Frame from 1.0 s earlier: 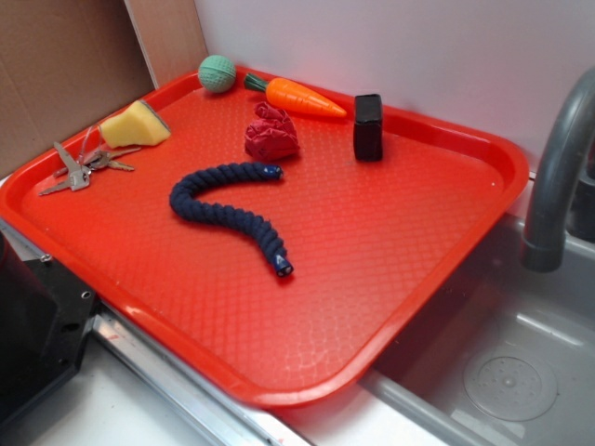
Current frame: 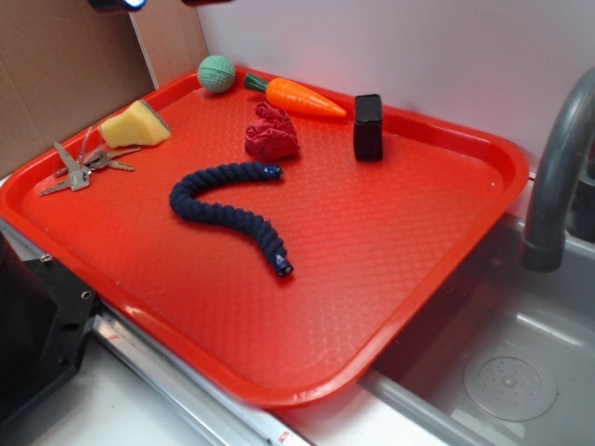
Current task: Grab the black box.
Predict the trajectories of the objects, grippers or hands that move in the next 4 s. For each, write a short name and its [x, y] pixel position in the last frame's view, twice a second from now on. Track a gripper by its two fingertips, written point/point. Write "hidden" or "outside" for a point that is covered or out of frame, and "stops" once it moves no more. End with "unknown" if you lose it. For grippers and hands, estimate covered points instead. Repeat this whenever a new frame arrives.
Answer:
black box: [368, 127] [368, 127] [368, 127] [368, 127] [368, 127] [365, 128] [339, 120] [292, 96] [215, 53]
robot gripper: [131, 7]/[193, 2] [150, 12]/[214, 8] [270, 111]/[333, 122] [307, 118]/[368, 122] [335, 123]/[394, 121] [337, 135]/[389, 138] [323, 135]/[356, 139] [276, 109]/[309, 116] [199, 58]/[229, 71]

